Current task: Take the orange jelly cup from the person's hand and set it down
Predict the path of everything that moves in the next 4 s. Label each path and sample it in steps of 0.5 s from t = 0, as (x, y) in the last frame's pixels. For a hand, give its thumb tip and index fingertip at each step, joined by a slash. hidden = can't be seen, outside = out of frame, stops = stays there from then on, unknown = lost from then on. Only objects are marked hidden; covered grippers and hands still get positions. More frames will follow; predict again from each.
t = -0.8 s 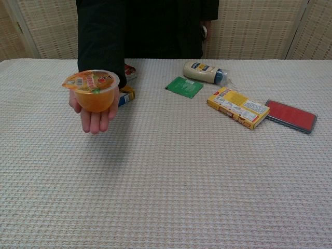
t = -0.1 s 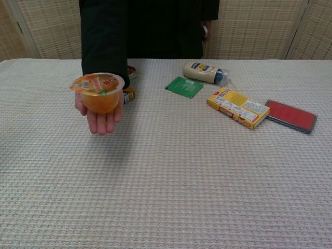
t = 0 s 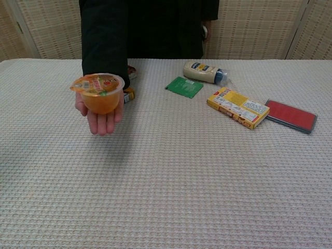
orange jelly cup: (100, 93) (101, 93) (101, 92) (96, 95) (98, 85) (33, 90) (23, 113) (41, 123) (50, 125)
five-fingered robot hand: outside (46, 116)/(94, 64) (78, 115)/(124, 72) (87, 114)/(121, 85) (92, 105)/(124, 69) (28, 113)/(57, 73) (21, 132)/(44, 97) (30, 137)/(55, 88) outside
human hand on the left: (85, 115)/(94, 133) (86, 115)/(95, 133) (85, 115)/(95, 133) (81, 116)/(91, 136) (85, 115)/(97, 134) (82, 113)/(94, 131) (82, 110)/(93, 129) (83, 109)/(94, 126) (84, 107)/(95, 124)

